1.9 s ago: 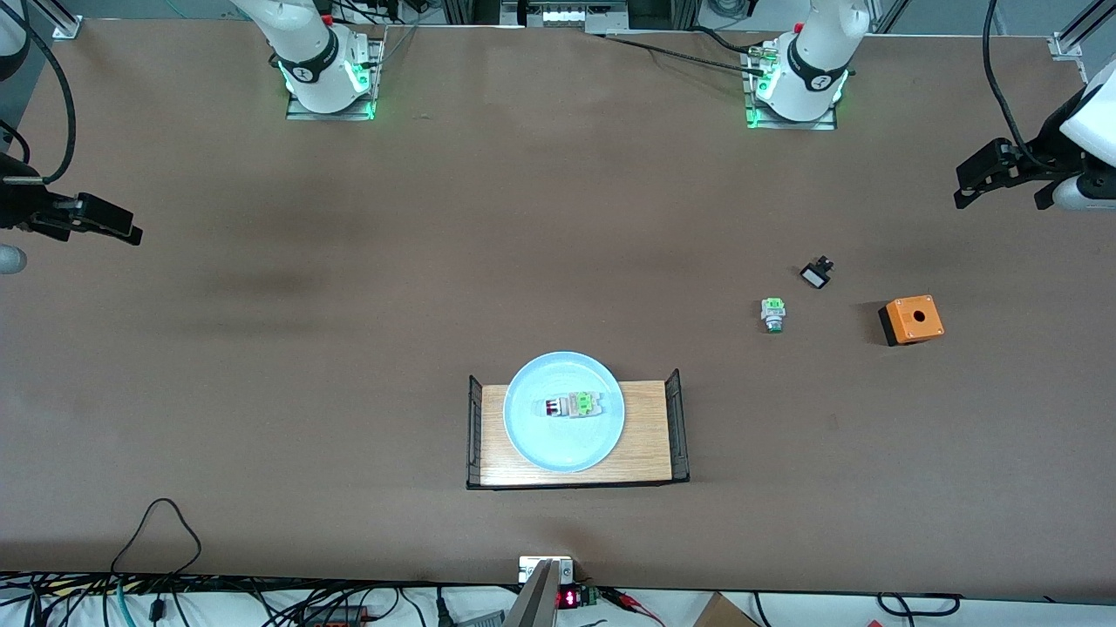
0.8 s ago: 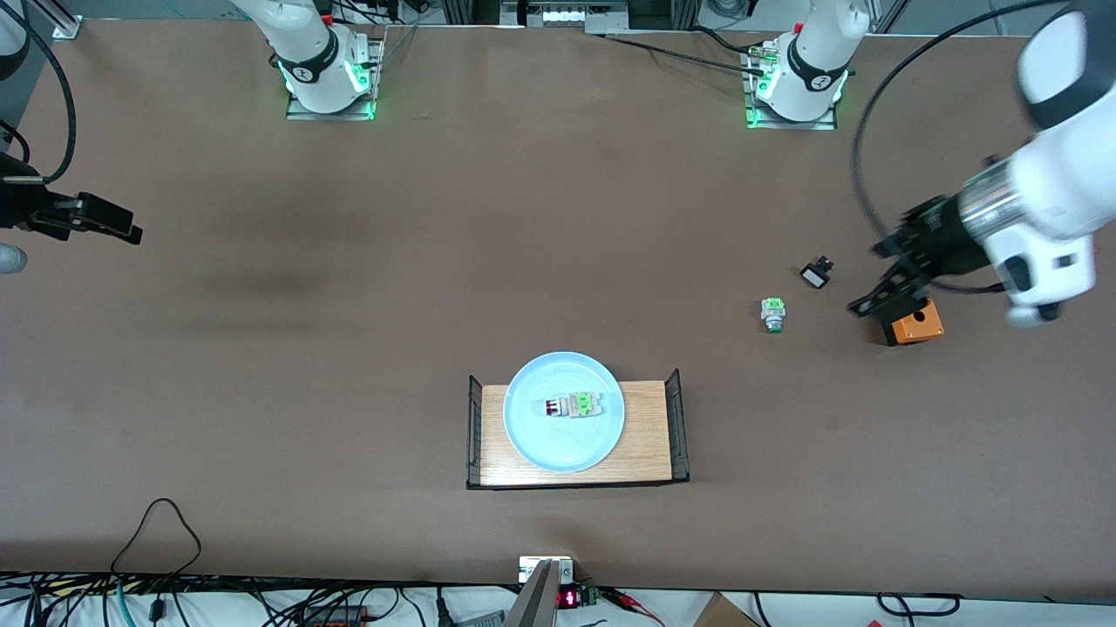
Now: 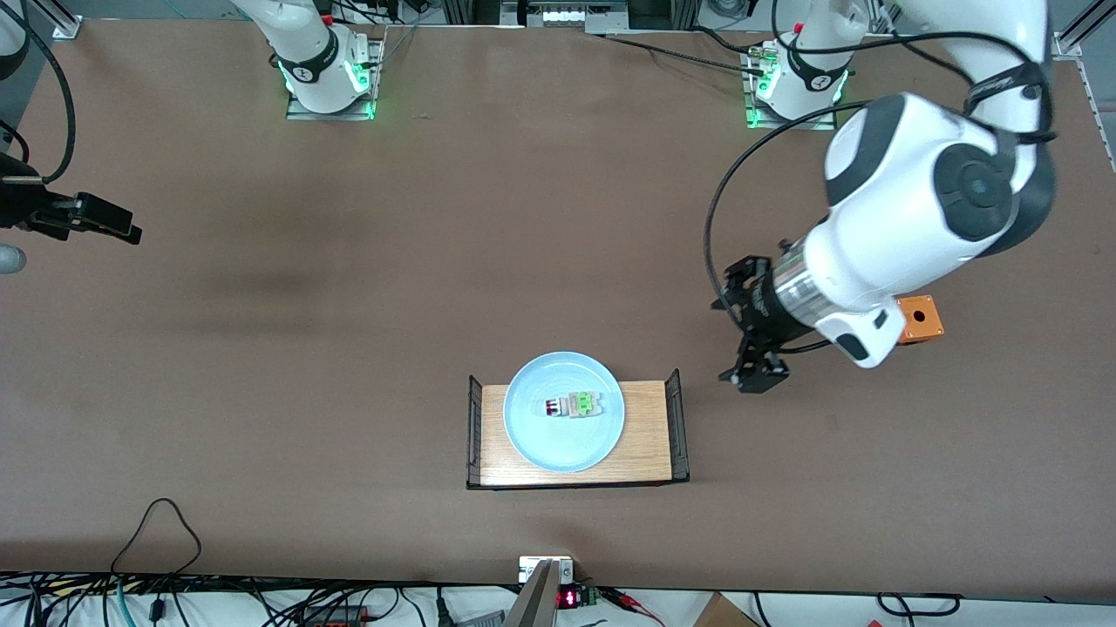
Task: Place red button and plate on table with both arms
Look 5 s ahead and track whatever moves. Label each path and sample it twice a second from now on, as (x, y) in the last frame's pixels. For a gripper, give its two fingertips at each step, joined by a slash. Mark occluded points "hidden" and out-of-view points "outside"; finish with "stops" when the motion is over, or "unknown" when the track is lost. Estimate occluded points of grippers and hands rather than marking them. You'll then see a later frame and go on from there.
red push button with white and green body: (574, 406) (574, 406) (574, 406) (574, 406) (577, 406) (587, 405) (636, 399) (730, 394) (810, 401) (857, 404) (877, 403)
robot's left gripper: (724, 376)/(716, 311) (650, 413)/(638, 354) (609, 424)/(600, 370) (587, 420)/(581, 370) (586, 428)/(581, 385) (583, 422)/(581, 399) (640, 412)/(647, 387) (738, 407)/(754, 384) (806, 416)/(826, 400) (851, 414)/(872, 407) (865, 412)/(885, 410)
robot's right gripper: (70, 234)/(135, 238) (71, 236)/(136, 240) (68, 235)/(133, 240) (68, 235)/(133, 240) (68, 235)/(132, 240) (68, 235)/(132, 240) (68, 235)/(133, 240) (69, 236)/(133, 240) (93, 234)/(152, 244) (235, 219)/(289, 241) (344, 230)/(395, 256)

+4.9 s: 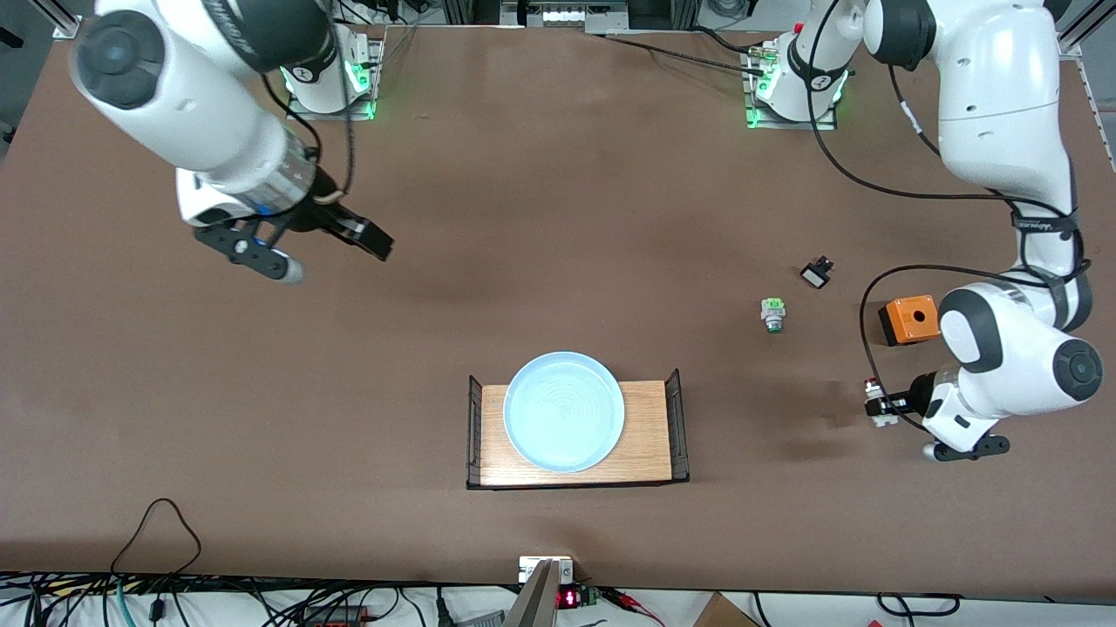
light blue plate: (565, 411) (565, 411) (565, 411) (565, 411) (565, 411) (565, 411) (566, 417) (549, 409) (514, 388) (479, 366) (422, 343)
robot's left gripper: (869, 411)/(889, 408) (853, 415)/(876, 413) (871, 430)/(917, 428) (913, 413)/(963, 412) (959, 349)/(1021, 351) (980, 262)/(1053, 266) (979, 214)/(1054, 218) (977, 203)/(1051, 208) (976, 198)/(1050, 202) (960, 199)/(1034, 201) (951, 198)/(1025, 201)
robot's right gripper: (334, 228)/(385, 254) (442, 249)/(484, 282) (486, 316)/(514, 354) (494, 352)/(518, 389) (517, 357)/(538, 392) (523, 362)/(539, 389) (534, 375)/(535, 377) (543, 373)/(544, 374) (527, 344)/(527, 345) (452, 322)/(453, 323) (328, 301)/(329, 301)

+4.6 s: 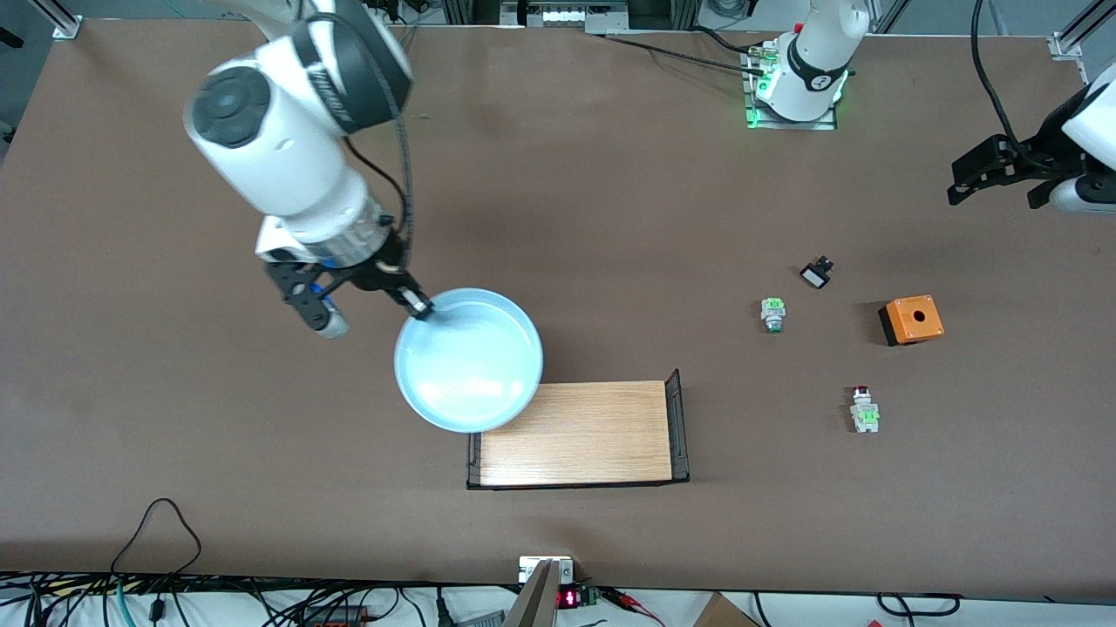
light blue plate: (469, 361) (404, 336) (339, 311) (300, 303) (292, 307) (296, 298) stops
robot's left gripper: (953, 198)/(1027, 202) (951, 198)/(1026, 200) (956, 202)/(1030, 203) (959, 206)/(1034, 208) (969, 208)/(1043, 208) (982, 212)/(1059, 211) (984, 215)/(1061, 214) (987, 214)/(1065, 213) stops
robot's right gripper: (424, 313)/(424, 314) (302, 298)/(304, 298) (270, 281)/(271, 282) (240, 287)/(242, 287) (242, 298)/(243, 298) (248, 288)/(249, 289) (249, 284)/(256, 285) (227, 284)/(262, 289) (193, 287)/(243, 294) (139, 269)/(197, 275) (58, 255)/(124, 263)

